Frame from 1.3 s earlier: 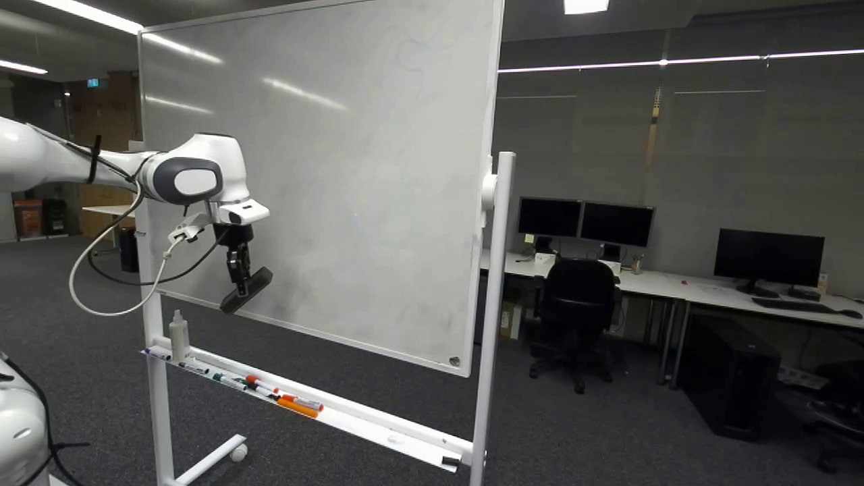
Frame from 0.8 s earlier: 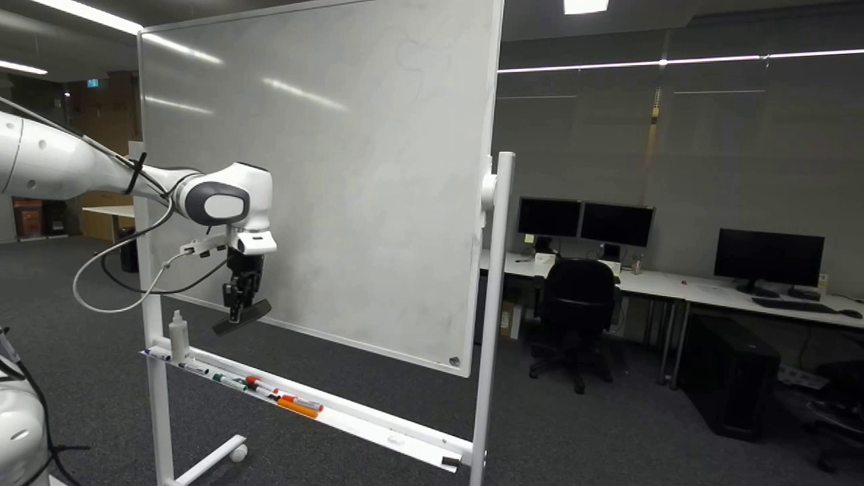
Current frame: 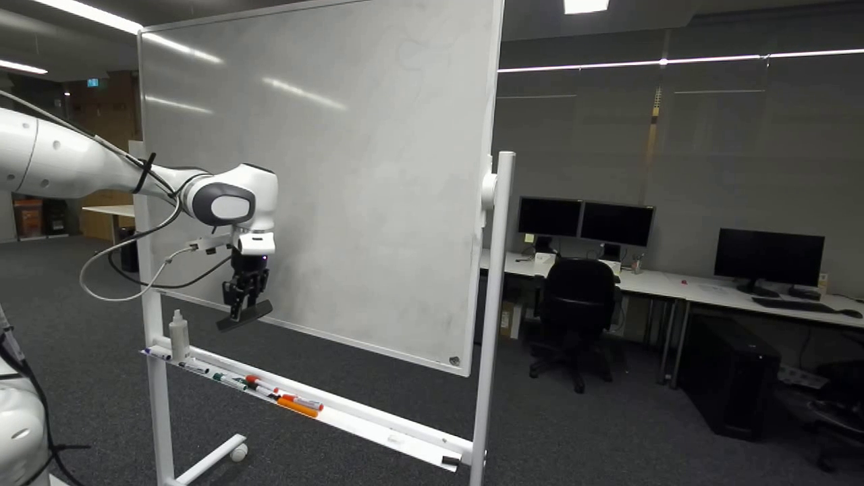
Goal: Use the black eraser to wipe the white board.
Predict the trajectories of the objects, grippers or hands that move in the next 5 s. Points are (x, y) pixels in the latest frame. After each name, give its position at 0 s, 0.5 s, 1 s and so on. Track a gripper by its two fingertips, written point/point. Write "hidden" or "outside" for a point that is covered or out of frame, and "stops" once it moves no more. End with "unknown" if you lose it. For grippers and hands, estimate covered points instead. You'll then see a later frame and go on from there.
black eraser: (244, 316) (265, 363) (311, 393) (328, 402) (335, 404) (344, 407) (348, 413) stops
gripper: (243, 322)/(257, 314) (269, 362)/(280, 354) (316, 407)/(327, 397) (337, 413)/(348, 402) (336, 411)/(348, 400) (348, 418)/(358, 405) (347, 421)/(358, 403) (345, 424)/(358, 399) (341, 416)/(349, 389) (341, 429)/(340, 404) (323, 404)/(316, 393)

